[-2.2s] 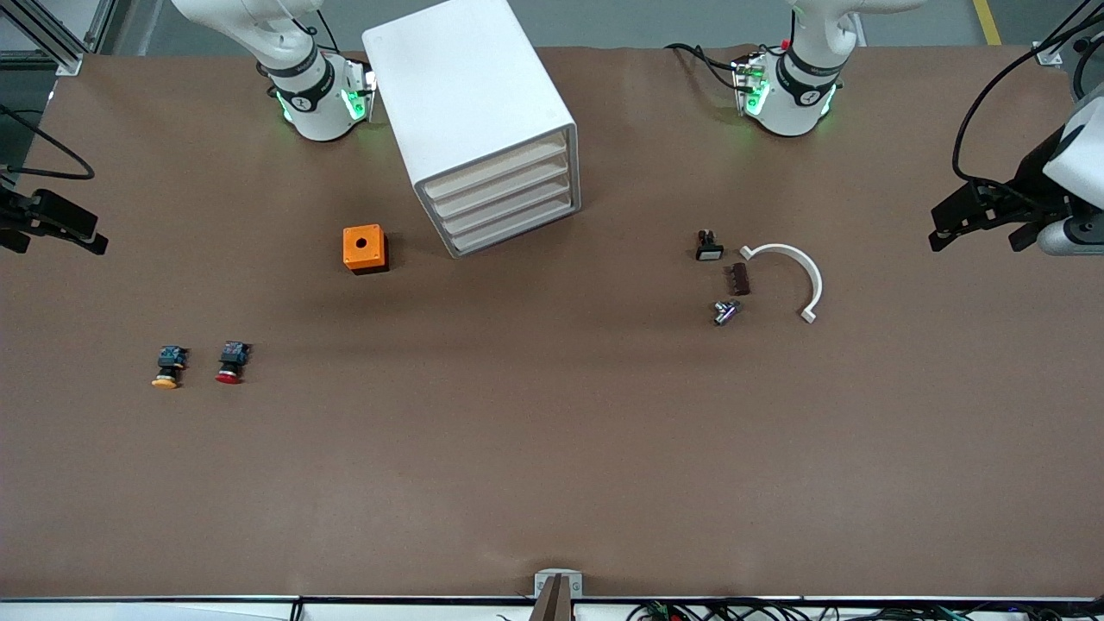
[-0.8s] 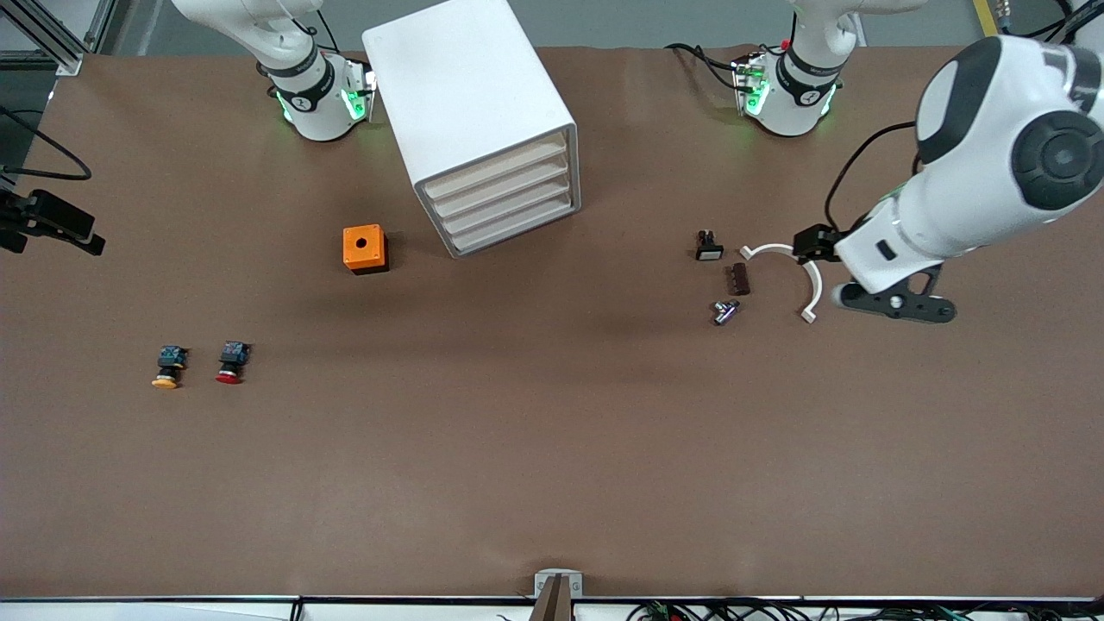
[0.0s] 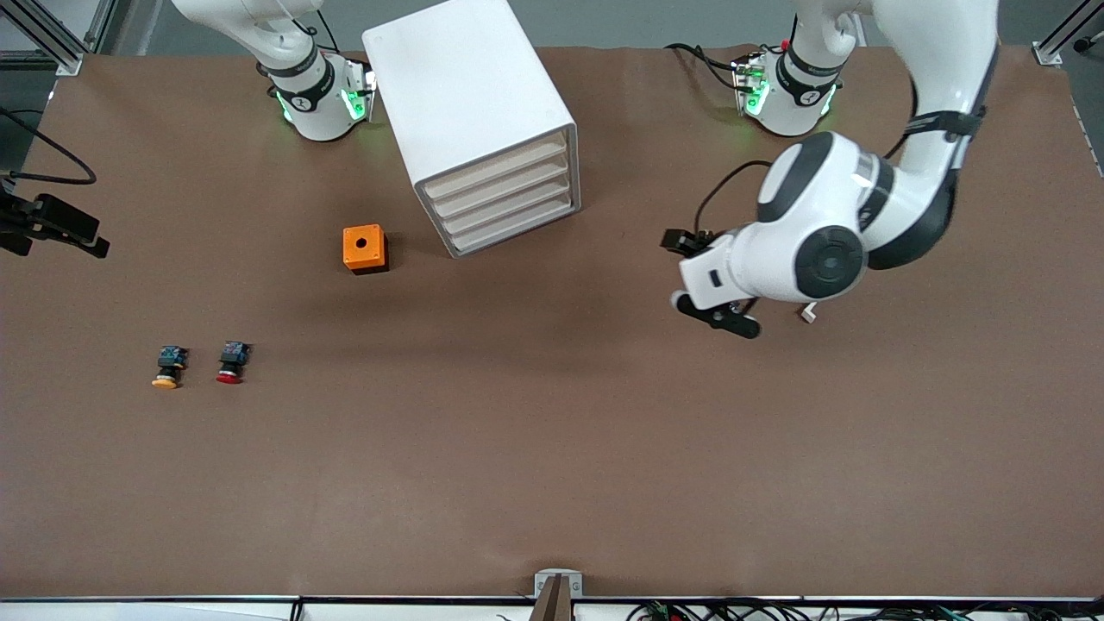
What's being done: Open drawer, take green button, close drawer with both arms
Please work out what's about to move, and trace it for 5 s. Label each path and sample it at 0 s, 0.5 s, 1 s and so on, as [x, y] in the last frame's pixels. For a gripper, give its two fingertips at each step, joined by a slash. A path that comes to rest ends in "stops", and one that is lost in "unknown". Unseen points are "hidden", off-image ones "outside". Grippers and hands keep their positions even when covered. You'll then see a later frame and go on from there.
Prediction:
white drawer: [488, 179] [488, 179] [488, 179] [488, 179] [488, 179] [488, 179] [488, 179] [488, 179] [493, 188] [500, 201] [511, 223]
green push button: hidden hidden hidden hidden hidden hidden hidden hidden hidden [512, 216] [525, 237]
robot's left gripper: [669, 245]/[717, 265] [580, 240]/[624, 257] [546, 229]/[575, 250] [545, 238]/[561, 258] [516, 213]/[527, 234] [510, 202]/[516, 217] [501, 199]/[505, 210] [502, 204]/[504, 207] [506, 214]/[507, 218] [519, 247]/[520, 251] [530, 267]/[531, 270]
robot's right gripper: [33, 250]/[105, 252] [36, 252]/[106, 255] [40, 264]/[111, 267] [44, 272]/[115, 274] [58, 274]/[128, 275] [131, 265]/[198, 271] [209, 245]/[271, 261] [260, 226]/[319, 249] [317, 209]/[372, 238] [390, 214]/[438, 246] [452, 214]/[492, 250]

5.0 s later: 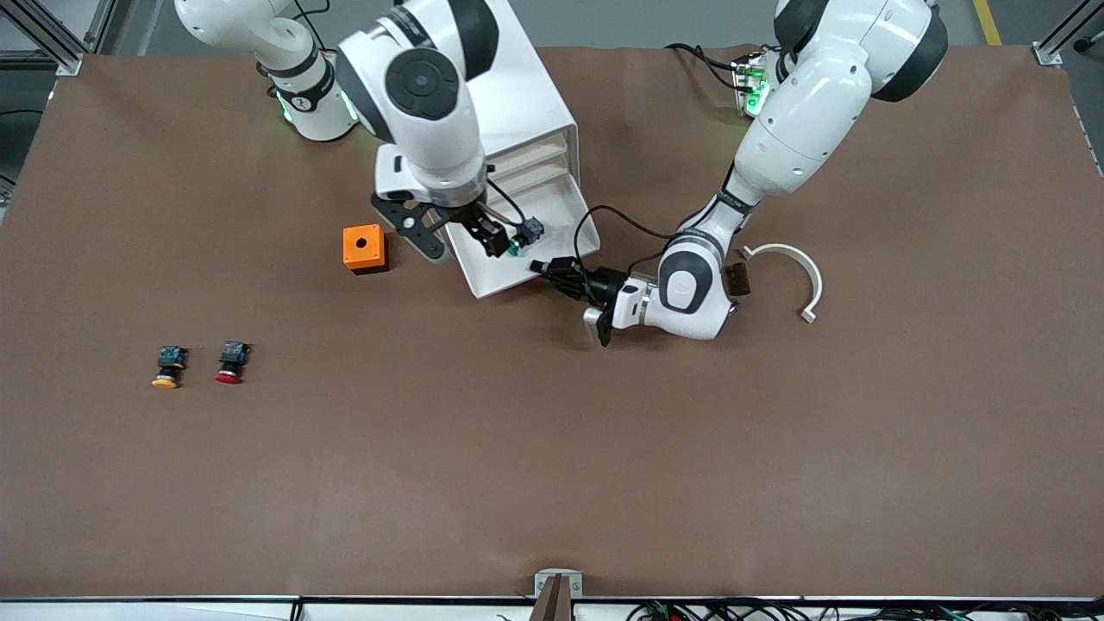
green push button: [524, 236] [531, 243] [535, 250] [535, 250] [535, 250] [535, 250] [535, 250] [453, 261] [352, 274] [263, 303] [241, 351]
robot's left gripper: [529, 266]/[531, 269] [538, 273]/[546, 282] [570, 297]/[595, 307] [603, 318]/[644, 326] [625, 327]/[671, 330] [629, 332]/[674, 318] [619, 333]/[664, 317] [600, 331]/[644, 314] [576, 324]/[618, 308] [549, 309]/[591, 293] [515, 271]/[555, 254]
robot's right gripper: [451, 214]/[491, 249] [481, 226]/[518, 257] [503, 228]/[541, 256] [506, 233]/[544, 258] [509, 236]/[548, 258] [511, 241]/[544, 259] [523, 247]/[537, 254] [505, 238]/[520, 247] [382, 247]/[401, 254] [245, 314]/[265, 315] [226, 367]/[244, 367]

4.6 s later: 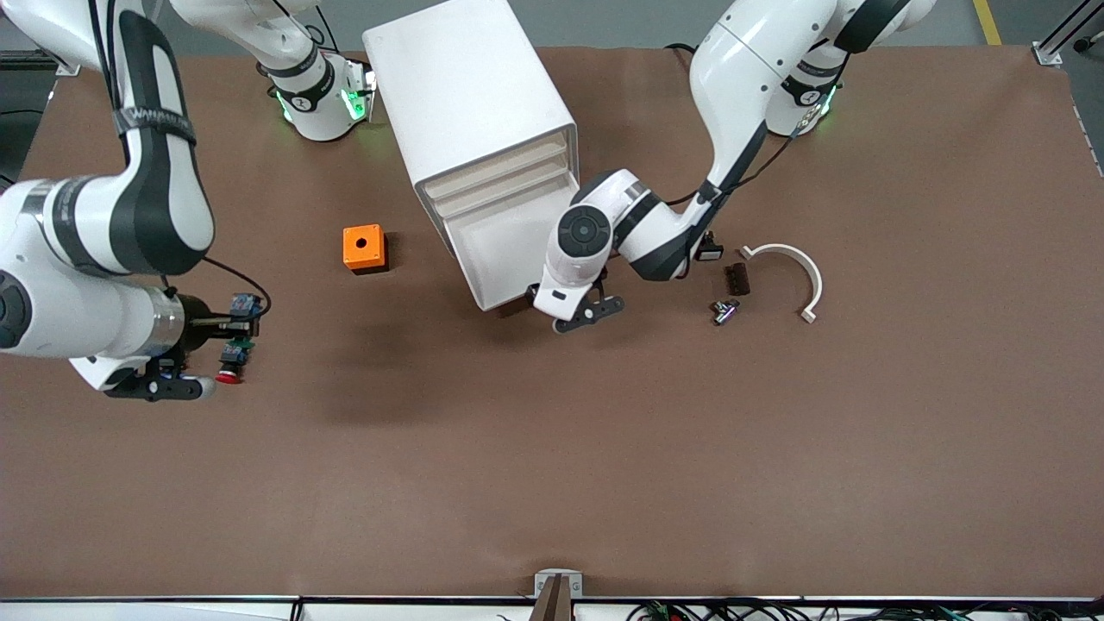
white drawer: [518, 235] [495, 191] [488, 179] stops
green push button: [243, 317] [240, 362] [257, 364] [270, 362] [281, 361] stops
robot's left gripper: [541, 300]/[582, 284] [506, 260]/[545, 242] [489, 234]/[528, 216] [488, 240]/[527, 223] [547, 308]/[591, 291] [639, 351]/[690, 340] [737, 365]/[794, 359] [846, 356]/[909, 357] [896, 295]/[967, 294] [910, 239]/[984, 238] [914, 225]/[984, 222]
robot's right gripper: [235, 330]/[254, 330] [232, 373]/[250, 372] [252, 371]/[268, 371] [269, 367]/[285, 368] [271, 369]/[287, 370] [273, 368]/[289, 369] [266, 367]/[295, 369] [241, 365]/[288, 368] [171, 325]/[226, 327] [93, 284]/[160, 286] [79, 280]/[147, 284]

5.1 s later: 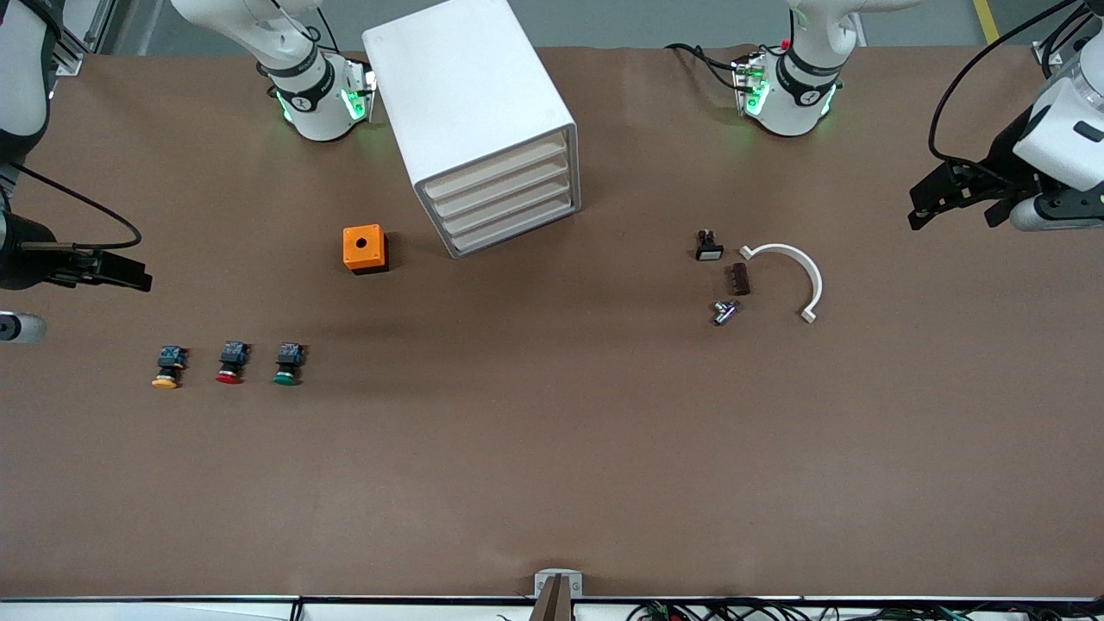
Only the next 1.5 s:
robot's right gripper: [79, 280]/[147, 284] [37, 268]/[107, 275] [42, 259]/[108, 265] [64, 261]/[130, 266]

